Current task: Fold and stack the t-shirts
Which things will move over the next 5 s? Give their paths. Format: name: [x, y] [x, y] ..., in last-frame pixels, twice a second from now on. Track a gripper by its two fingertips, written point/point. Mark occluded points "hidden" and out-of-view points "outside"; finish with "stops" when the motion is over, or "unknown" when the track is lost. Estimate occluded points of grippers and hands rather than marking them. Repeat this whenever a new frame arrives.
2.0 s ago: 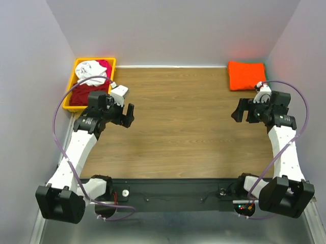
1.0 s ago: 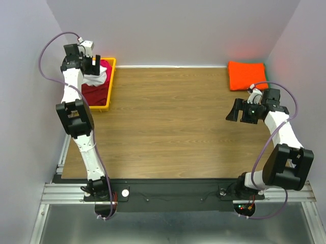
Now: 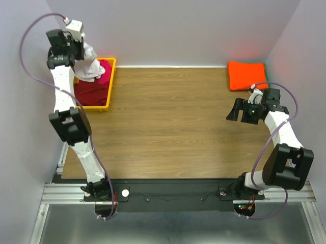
white t-shirt: [88, 62] [140, 65] [165, 120] [167, 124] [169, 125] [171, 129] [171, 131] [171, 131] [171, 131] [177, 119] [178, 126]
robot's left gripper: [82, 50]/[85, 51] [133, 45]/[135, 48] [118, 99]/[131, 103] [129, 118]/[138, 124] [126, 131]/[126, 131] [122, 124]/[127, 129] [144, 101]/[150, 105] [152, 105]/[158, 110] [156, 109]/[156, 109] [146, 91]/[146, 91] [133, 123]/[133, 123]
robot's right gripper: [227, 118]/[241, 120] [229, 111]/[242, 114] [228, 113]/[241, 115] [213, 126]/[223, 125] [210, 132]/[212, 132] [215, 137]/[222, 132] [215, 128]/[221, 126] [214, 119]/[220, 118] [214, 119]/[214, 119] [228, 101]/[228, 101] [233, 116]/[233, 116]

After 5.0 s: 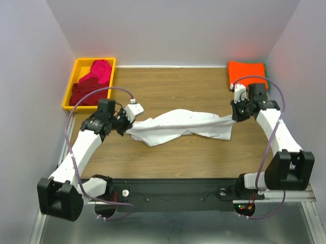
white t-shirt: [178, 127] [180, 129] [181, 130] [181, 131] [181, 131] [177, 114] [176, 84] [181, 94] [186, 145] [179, 155] [176, 137]
robot's left gripper: [132, 127]/[132, 127] [130, 142]/[130, 142] [130, 142]/[130, 142] [131, 142]/[131, 142] [131, 141]/[131, 141] [126, 102]/[126, 102] [103, 58]/[103, 58] [64, 77]/[64, 77] [99, 85]/[99, 85] [126, 111]/[126, 111] [131, 89]/[131, 89]
robot's right gripper: [233, 118]/[233, 118] [229, 141]/[230, 141] [228, 142]/[231, 139] [224, 145]/[228, 142] [225, 142]/[225, 142] [235, 102]/[235, 102] [268, 48]/[268, 48] [320, 49]/[320, 49] [258, 66]/[258, 66] [225, 106]/[225, 106] [222, 92]/[222, 92]

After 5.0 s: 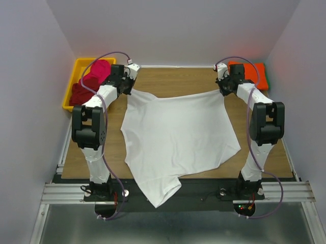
white t-shirt: [176, 137] [177, 139] [179, 145] [179, 149] stops
robot's left gripper: [131, 89]/[131, 89] [133, 98]/[133, 98] [138, 127]/[138, 127] [137, 132]/[137, 132] [138, 136]/[140, 141] [145, 126]/[148, 131] [158, 125]/[161, 129] [163, 134]/[165, 138] [158, 128]/[162, 133] [169, 137]/[169, 138] [163, 136]/[165, 141]
robot's right gripper: [222, 91]/[222, 91] [225, 91]/[225, 91] [228, 102]/[228, 102] [228, 110]/[228, 110] [230, 118]/[232, 115] [233, 104]/[235, 102] [228, 115]/[230, 114] stops

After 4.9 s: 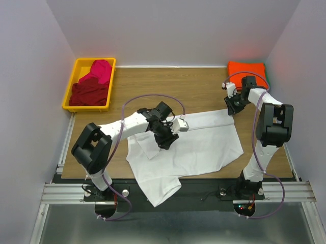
white t-shirt: [179, 149] [179, 149] [174, 130] [174, 125] [174, 124] [174, 124] [174, 124] [174, 124] [175, 124] [176, 124] [178, 124]
robot's left gripper: [166, 143]/[168, 149] [141, 127]/[144, 130] [134, 109]/[137, 111] [128, 98]/[133, 102] [130, 126]/[135, 130] [130, 131]/[135, 135] [130, 131]/[134, 135] [127, 138]/[130, 143] [134, 148]/[136, 153] [134, 151]/[134, 151] [132, 147]/[132, 147]
robot's right gripper: [229, 114]/[231, 113] [223, 115]/[224, 114] [221, 104]/[223, 102] [223, 108]/[227, 106] [220, 126]/[224, 124] [218, 129]/[222, 127] [219, 131]/[220, 130] [224, 128]/[224, 128] [229, 139]/[229, 139] [231, 140]/[231, 140] [236, 136]/[236, 136]

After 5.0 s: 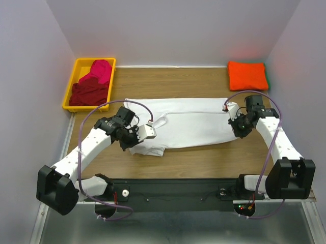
white t-shirt: [178, 124] [179, 119] [179, 116] stops
robot's left gripper: [133, 146]/[133, 146] [135, 132]/[135, 132] [136, 119]/[136, 119] [136, 115]/[136, 115] [136, 115]/[136, 115] [135, 114]/[136, 116] [135, 117]/[139, 121] [138, 129]/[142, 131] [136, 130]/[140, 132] [135, 130]/[138, 130] [138, 127]/[138, 127]
robot's right gripper: [236, 135]/[236, 135] [236, 120]/[236, 120] [233, 114]/[233, 114] [232, 111]/[232, 111] [231, 111]/[231, 111] [229, 112]/[231, 111] [222, 100]/[226, 99] [181, 114]/[186, 113] [168, 122]/[173, 121] [163, 123]/[167, 123] [162, 123]/[165, 123]

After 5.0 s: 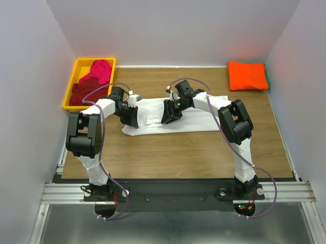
robot's left gripper: [137, 127]/[138, 127] [138, 121]/[138, 121] [136, 105]/[136, 105] [137, 99]/[139, 99] [133, 101]/[137, 102] [134, 113]/[138, 114] [133, 114]/[137, 115] stops
robot's right gripper: [162, 123]/[165, 123] [162, 120]/[162, 120] [160, 113]/[164, 114] [185, 114]/[188, 114] [211, 113]/[215, 112] [213, 114]/[217, 112] [212, 115]/[216, 113] [225, 110]/[228, 109] [224, 111]/[226, 110] [225, 113]/[228, 112] [229, 111]/[229, 111]

